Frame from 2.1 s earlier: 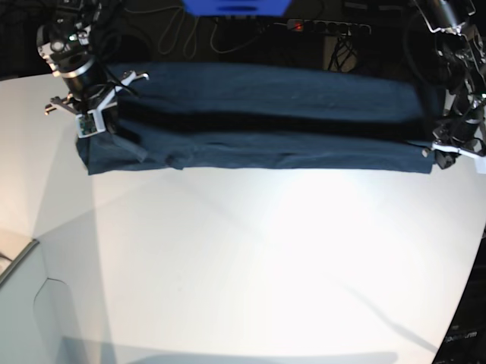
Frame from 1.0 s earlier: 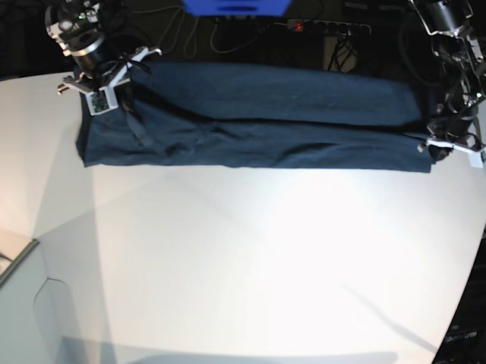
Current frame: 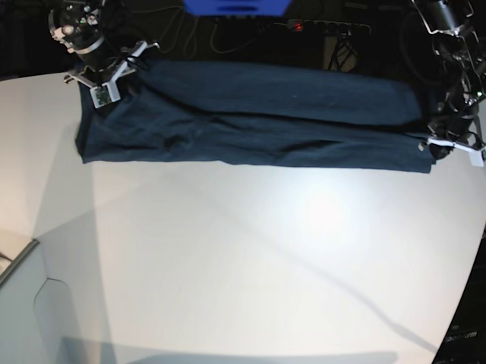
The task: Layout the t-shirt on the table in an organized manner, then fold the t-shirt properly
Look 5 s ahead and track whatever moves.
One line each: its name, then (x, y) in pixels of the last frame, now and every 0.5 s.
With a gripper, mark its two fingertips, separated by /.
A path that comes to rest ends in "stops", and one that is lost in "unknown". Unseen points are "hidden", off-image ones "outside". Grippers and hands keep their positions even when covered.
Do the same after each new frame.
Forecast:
dark blue t-shirt: (255, 117) (255, 117) (255, 117) (254, 117) (254, 118) (254, 118) (252, 127) (248, 139) (217, 136) (206, 133) (199, 133)
robot's left gripper: (439, 154)/(438, 155) (438, 154)/(437, 155) (437, 150)/(436, 151) (444, 134)/(430, 143) (442, 130)/(428, 139) (433, 132)/(429, 135) (430, 166)/(428, 167) (432, 186)/(430, 187) (349, 182)/(346, 183) (239, 161)/(235, 160) (209, 166)/(206, 165)
robot's right gripper: (138, 91)/(128, 94) (97, 98)/(75, 101) (131, 114)/(107, 119) (148, 111)/(125, 115) (149, 114)/(126, 118) (148, 118)/(126, 121) (150, 128)/(128, 131) (145, 132)/(124, 135) stops

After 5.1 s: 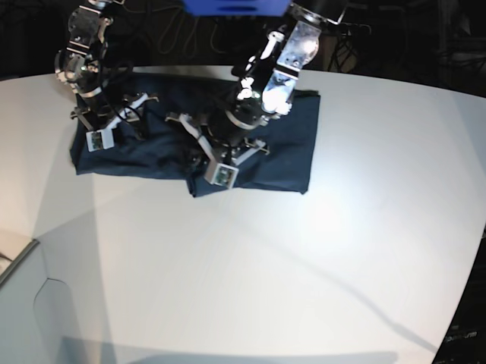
robot's left gripper: (199, 161)/(195, 160) (186, 160)/(183, 159) (180, 142)/(163, 131) (222, 174)/(192, 156) (230, 139)/(203, 122) (189, 123)/(168, 99) (254, 158)/(228, 141) (336, 175)/(309, 170) (350, 167)/(324, 164) (351, 162)/(326, 161) (351, 163)/(326, 161)
robot's right gripper: (145, 134)/(123, 138) (145, 136)/(124, 139) (145, 136)/(123, 140) (145, 136)/(123, 140) (144, 140)/(122, 143) (121, 150)/(99, 152) (101, 155)/(79, 154) (95, 143)/(71, 140) (95, 137)/(72, 133) (100, 141)/(97, 141) (95, 151)/(92, 151)

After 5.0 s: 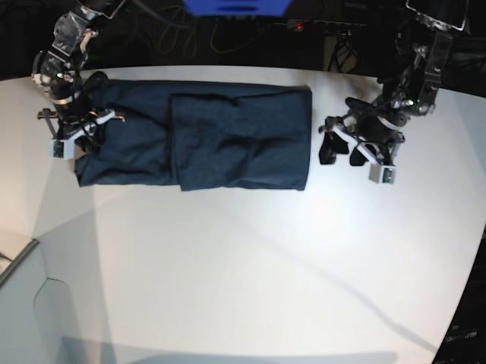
dark blue t-shirt: (197, 135) (203, 140) (218, 141) (233, 142) (248, 143) (255, 143) (255, 143) (260, 140) stops
robot's left gripper: (351, 163)/(326, 161) (354, 153)/(329, 152) (342, 154)/(317, 155) (330, 161)/(306, 163) (330, 159)/(306, 161) (353, 158)/(328, 159) (398, 145)/(375, 151) (396, 143)/(374, 149) (397, 143)/(375, 150) (398, 153)/(375, 159) (432, 153)/(411, 162)
robot's right gripper: (95, 151)/(92, 151) (116, 162)/(113, 163) (186, 168)/(182, 170) (257, 164)/(253, 167) (283, 160)/(280, 163) (298, 159)/(295, 162) (297, 159)/(295, 161) (316, 138)/(303, 157) (292, 163)/(267, 190) (287, 100)/(268, 127) (292, 99)/(274, 128)

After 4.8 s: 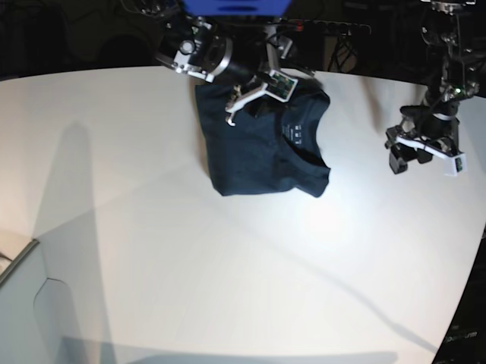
dark blue t-shirt: (262, 139) (262, 139) (261, 139) (261, 140) (258, 140) (255, 140) (255, 140) (255, 140) (255, 140) (252, 139) (245, 152)
robot's left gripper: (419, 161)/(397, 169) (435, 145)/(414, 154) (435, 139)/(413, 148) (434, 138)/(412, 147) (434, 141)/(413, 150) (434, 141)/(413, 150) (428, 143)/(406, 153) (337, 143)/(303, 148) (310, 136)/(277, 140) (288, 136)/(285, 136) (285, 158)/(282, 158)
robot's right gripper: (309, 73)/(294, 102) (252, 155)/(228, 178) (243, 176)/(242, 177) (211, 189)/(210, 190) (240, 196)/(239, 197) (221, 178)/(220, 179) (211, 190)/(210, 191) (192, 193)/(190, 194) (187, 187)/(186, 188) (187, 181)/(186, 182) (111, 180)/(110, 181)

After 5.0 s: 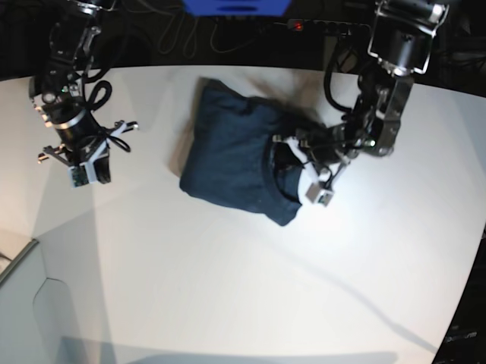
dark blue t-shirt: (245, 152) (214, 145) (196, 145) (199, 147) (201, 145) stops
robot's left gripper: (285, 158)/(282, 158) (235, 172)/(235, 168) (193, 181)/(193, 177) (212, 181)/(212, 177) (212, 188)/(212, 168) (212, 220)/(213, 196) (327, 265)/(312, 244) (444, 203)/(423, 194) (442, 170)/(421, 161) (433, 100)/(426, 98) (389, 41)/(389, 41)
robot's right gripper: (111, 180)/(110, 181) (82, 170)/(81, 170) (75, 162)/(73, 163) (76, 163)/(75, 163) (76, 163)/(75, 163) (73, 169)/(72, 169) (137, 147)/(136, 147) (167, 119)/(166, 120) (171, 107)/(170, 108) (122, 112)/(121, 112) (118, 36)/(117, 37)

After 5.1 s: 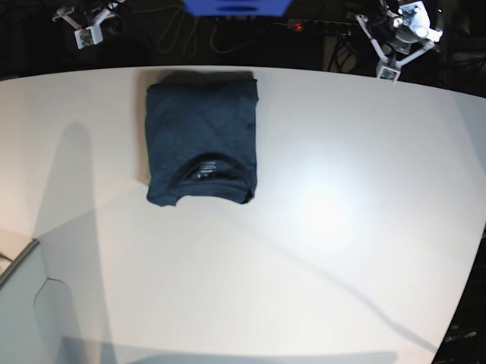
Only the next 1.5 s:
robot's left gripper: (381, 38)/(381, 38) (338, 11)/(338, 11) (355, 31)/(355, 31) (332, 24)/(332, 24)
robot's right gripper: (119, 27)/(118, 27) (152, 1)/(151, 1) (159, 7)/(158, 7) (134, 22)/(133, 23)

